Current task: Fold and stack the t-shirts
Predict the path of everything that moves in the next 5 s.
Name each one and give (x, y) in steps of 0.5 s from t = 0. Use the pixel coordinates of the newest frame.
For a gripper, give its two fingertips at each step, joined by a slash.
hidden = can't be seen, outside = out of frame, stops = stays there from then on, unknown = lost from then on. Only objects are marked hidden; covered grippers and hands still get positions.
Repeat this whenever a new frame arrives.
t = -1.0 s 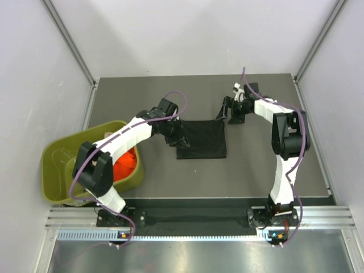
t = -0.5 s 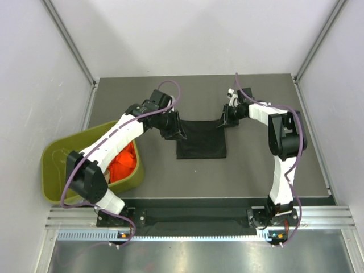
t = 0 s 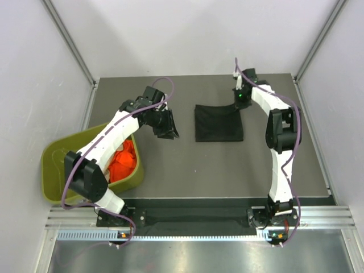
folded black t-shirt: (219, 123) (255, 101) (266, 95) (276, 88) stops
robot's left gripper: (174, 138)/(179, 137) (169, 143)/(174, 142) (163, 140)/(168, 138) (163, 139)/(167, 137) (163, 139)/(167, 138) (166, 138)/(170, 136) (167, 135)/(171, 133) (166, 137)/(170, 134) stops
robot's right gripper: (236, 110)/(237, 110) (271, 90)/(271, 90) (281, 78)/(281, 78) (293, 72)/(293, 72) (288, 73)/(300, 65) (275, 82)/(291, 76) (258, 81)/(270, 78) (254, 89)/(260, 87) (257, 88)/(264, 86) (256, 93)/(263, 91) (257, 95)/(262, 93)

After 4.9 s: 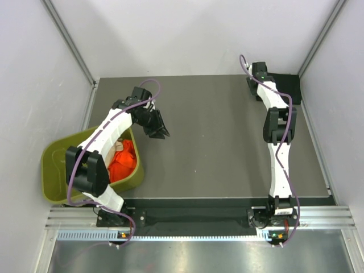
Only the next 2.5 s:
robot's left gripper: (165, 137)/(169, 135) (164, 138)/(169, 136) (164, 137)/(168, 135) (165, 137)/(169, 134) (172, 142)/(178, 139) (185, 159)/(195, 155)
robot's right gripper: (257, 94)/(262, 92) (259, 95)/(259, 95) (253, 98)/(261, 95) (260, 66)/(280, 66) (245, 115)/(263, 121) (232, 146)/(247, 152)

